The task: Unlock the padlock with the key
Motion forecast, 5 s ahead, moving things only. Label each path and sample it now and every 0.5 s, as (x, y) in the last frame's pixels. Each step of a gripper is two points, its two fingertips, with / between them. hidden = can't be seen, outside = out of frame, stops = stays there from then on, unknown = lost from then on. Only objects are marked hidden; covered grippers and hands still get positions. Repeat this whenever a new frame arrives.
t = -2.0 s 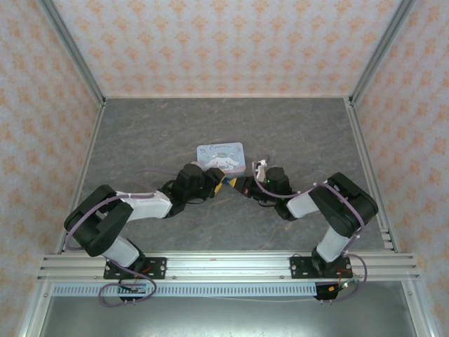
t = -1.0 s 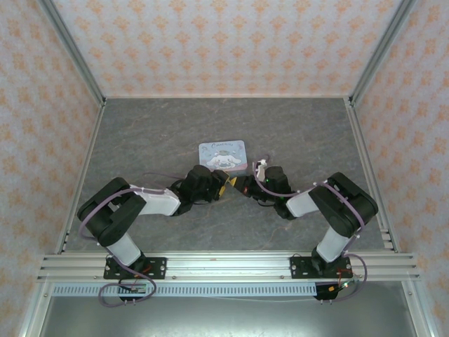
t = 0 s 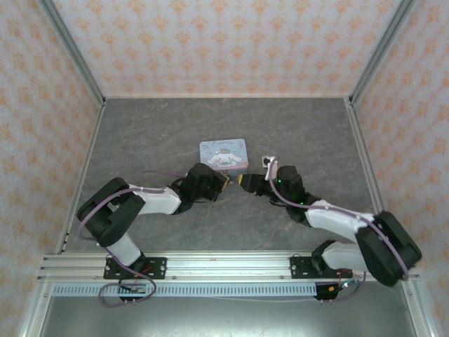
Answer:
small silver key: (231, 183) (230, 184) (229, 184) (229, 184) hidden hidden hidden hidden hidden (228, 184) (223, 190)
robot's left gripper: (226, 180)/(227, 180) (224, 181)/(225, 181) (224, 181)/(224, 181) (225, 180)/(225, 180) (224, 181)/(224, 181) (224, 181)/(224, 181) (223, 180)/(223, 180) (224, 179)/(224, 179) (218, 183)/(222, 176) (192, 180)/(200, 167) (179, 176)/(191, 161)
robot's right gripper: (240, 177)/(247, 177) (246, 179)/(255, 170) (243, 199)/(247, 185) (234, 195)/(236, 184) (232, 185)/(234, 178) (230, 185)/(232, 180) (228, 182)/(228, 182) (229, 182)/(229, 182) (228, 183)/(228, 183) (230, 184)/(230, 184) (234, 183)/(239, 185)

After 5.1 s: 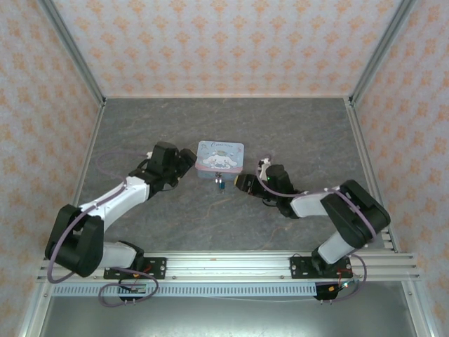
small teal padlock: (222, 185) (222, 184) (224, 178) (224, 178) (223, 179) (222, 179) (222, 180) (222, 180) (229, 174) (236, 175) (246, 187)
small silver key: (222, 191) (220, 190) (221, 184) (220, 183) (220, 184) (219, 184) (219, 185) (219, 185) (226, 179) (234, 180) (243, 192)
robot's left gripper: (180, 173)/(192, 158) (191, 169)/(204, 158) (194, 172)/(206, 163) (195, 174)/(207, 164) (195, 174)/(207, 164) (195, 174)/(207, 164) (195, 174)/(207, 164) (195, 174)/(207, 164) (195, 174)/(207, 164) (187, 177)/(204, 164) (168, 159)/(190, 150)
robot's right gripper: (236, 180)/(243, 182) (228, 171)/(236, 173) (232, 157)/(242, 160) (230, 173)/(239, 173) (223, 172)/(231, 173) (221, 173)/(227, 173) (224, 175)/(227, 175) (226, 176)/(226, 176) (233, 173)/(233, 173) (244, 166)/(244, 166) (259, 177)/(259, 177)

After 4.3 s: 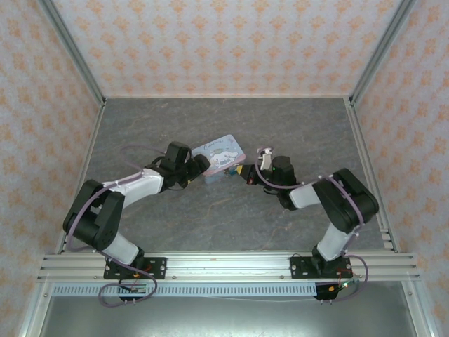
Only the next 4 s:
small teal padlock: (232, 171) (242, 182) (251, 194) (261, 206) stops
small silver key: (230, 176) (239, 187) (249, 199) (258, 211) stops
robot's left gripper: (193, 176)/(207, 165) (176, 164)/(197, 153) (162, 163)/(185, 154) (159, 165)/(182, 155) (148, 161)/(173, 152) (127, 157)/(154, 149) (119, 163)/(146, 155) (132, 160)/(158, 157) (135, 160)/(159, 157)
robot's right gripper: (239, 168)/(239, 168) (253, 169)/(253, 169) (265, 195)/(265, 195) (262, 199)/(265, 199) (270, 173)/(288, 174) (298, 163)/(323, 167) (304, 160)/(327, 165) (300, 152)/(323, 156) (300, 153)/(323, 157)

